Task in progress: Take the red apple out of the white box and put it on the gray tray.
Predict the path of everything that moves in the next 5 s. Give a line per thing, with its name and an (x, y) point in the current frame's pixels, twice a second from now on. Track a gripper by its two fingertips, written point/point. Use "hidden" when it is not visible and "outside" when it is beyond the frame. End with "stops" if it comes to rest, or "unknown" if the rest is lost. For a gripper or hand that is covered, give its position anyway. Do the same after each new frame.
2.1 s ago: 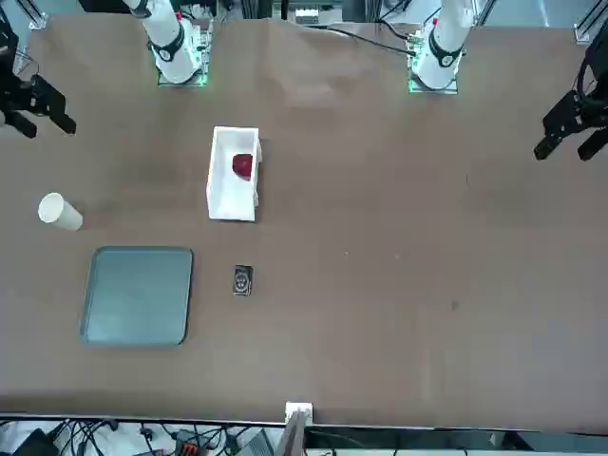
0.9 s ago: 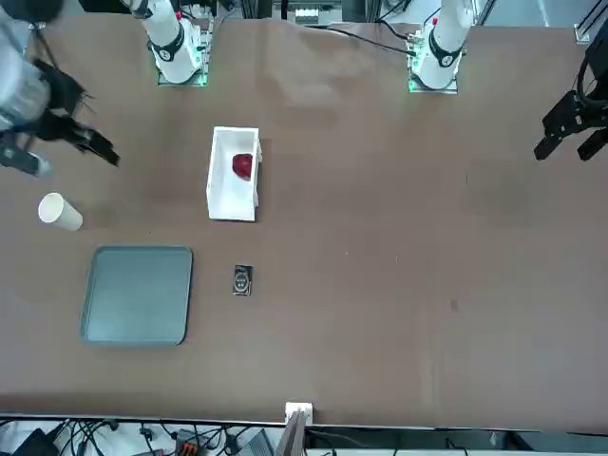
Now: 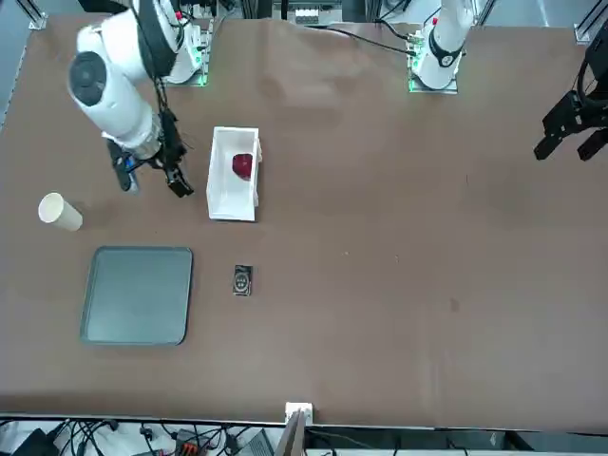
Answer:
left gripper: (191, 192)/(180, 195) (197, 189)/(186, 192) (200, 186)/(188, 189) (205, 185)/(192, 187) (218, 180)/(205, 183) (228, 175)/(217, 178) (232, 174)/(223, 178) (236, 174)/(229, 178) stops

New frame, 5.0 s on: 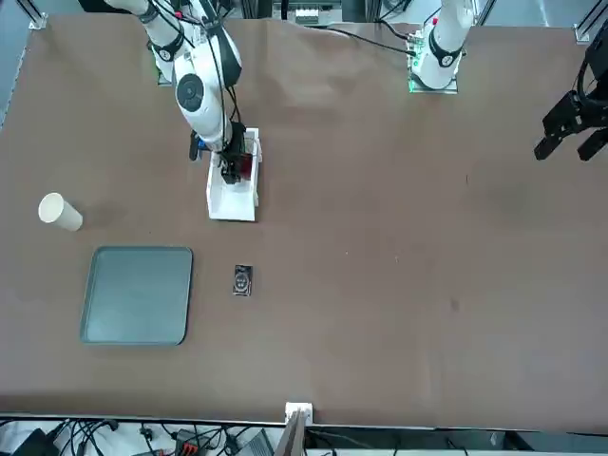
red apple: (242, 166) (242, 166) (242, 167) (242, 168) (243, 168) (238, 167) (218, 158) (197, 149) (175, 160) (151, 192) (126, 224)
left gripper: (237, 176)/(231, 182) (238, 176)/(231, 183) (238, 177)/(231, 185) (239, 177)/(231, 185) (239, 176)/(231, 184) (235, 173)/(227, 182) (215, 164)/(206, 176) (196, 155)/(186, 169) (175, 166)/(166, 181) (152, 197)/(145, 212) (128, 228)/(125, 242)

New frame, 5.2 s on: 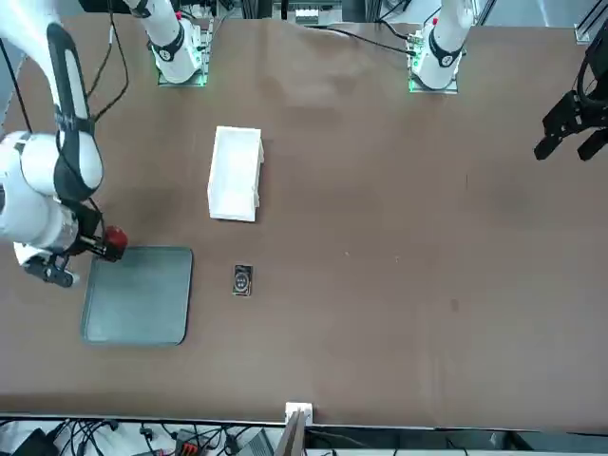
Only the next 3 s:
red apple: (114, 240) (123, 261) (129, 273) (132, 278) (136, 283) (140, 288) (143, 294)
left gripper: (117, 243)/(115, 257) (130, 258)/(127, 271) (135, 268)/(132, 280) (134, 272)/(131, 284) (117, 247)/(103, 254) (100, 222)/(74, 225) (84, 198)/(46, 195)

